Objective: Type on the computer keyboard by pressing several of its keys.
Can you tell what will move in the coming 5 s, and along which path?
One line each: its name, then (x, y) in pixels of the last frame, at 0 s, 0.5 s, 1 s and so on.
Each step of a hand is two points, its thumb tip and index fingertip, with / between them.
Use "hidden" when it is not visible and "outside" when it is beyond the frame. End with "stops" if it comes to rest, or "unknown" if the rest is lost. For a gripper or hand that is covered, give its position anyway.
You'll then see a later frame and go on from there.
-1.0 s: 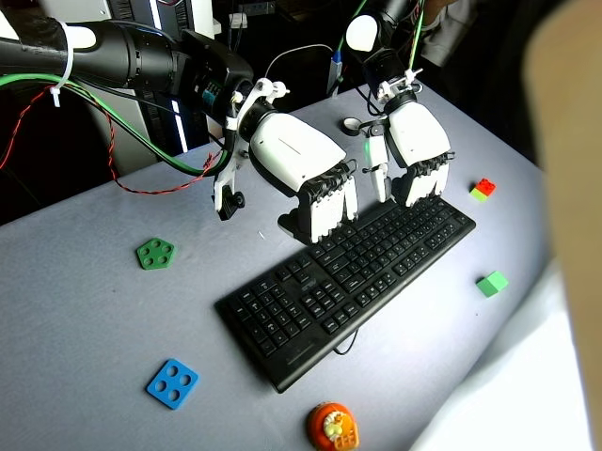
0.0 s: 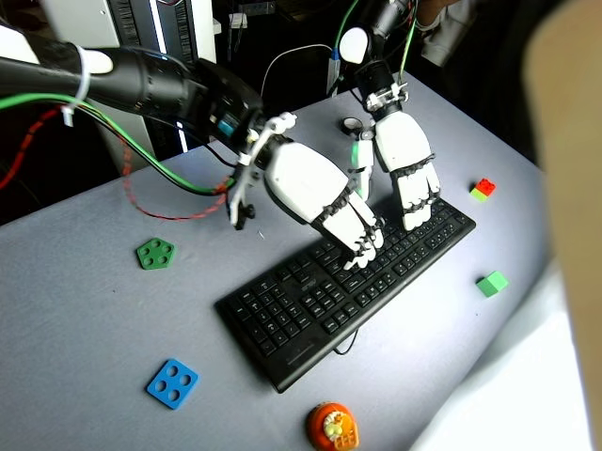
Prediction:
left white robot hand: (374, 225)/(378, 245) (388, 229)/(380, 251) (390, 229)/(383, 250) (392, 228)/(384, 249) (393, 228)/(384, 248) (394, 227)/(384, 248) (396, 215)/(386, 241) (399, 203)/(388, 235) (398, 202)/(386, 235) stops
right white robot hand: (362, 200)/(408, 227) (364, 201)/(407, 228) (366, 199)/(408, 228) (368, 198)/(408, 228) (369, 198)/(406, 227) (370, 197)/(405, 226) (371, 196)/(411, 226) (373, 195)/(418, 226) (373, 196)/(422, 228) (374, 197)/(426, 230) (374, 197)/(430, 232)

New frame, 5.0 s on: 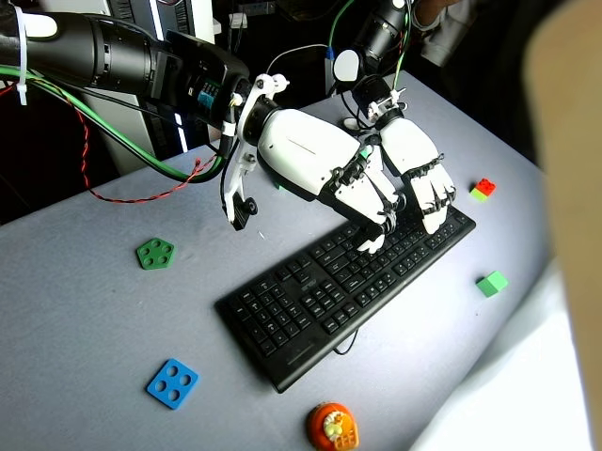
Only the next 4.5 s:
left white robot hand: (395, 201)/(382, 235) (396, 199)/(384, 234) (394, 200)/(381, 236) (394, 200)/(381, 235) (394, 199)/(380, 234) (394, 199)/(380, 234) (390, 200)/(372, 231) (382, 203)/(364, 228) (374, 207)/(356, 224) (377, 206)/(355, 224)
right white robot hand: (374, 197)/(430, 232) (373, 196)/(427, 232) (374, 195)/(436, 231) (387, 192)/(449, 227) (400, 191)/(466, 218) (411, 181)/(475, 206) (418, 162)/(474, 191) (423, 153)/(465, 173) (428, 148)/(454, 153) (431, 147)/(451, 148)

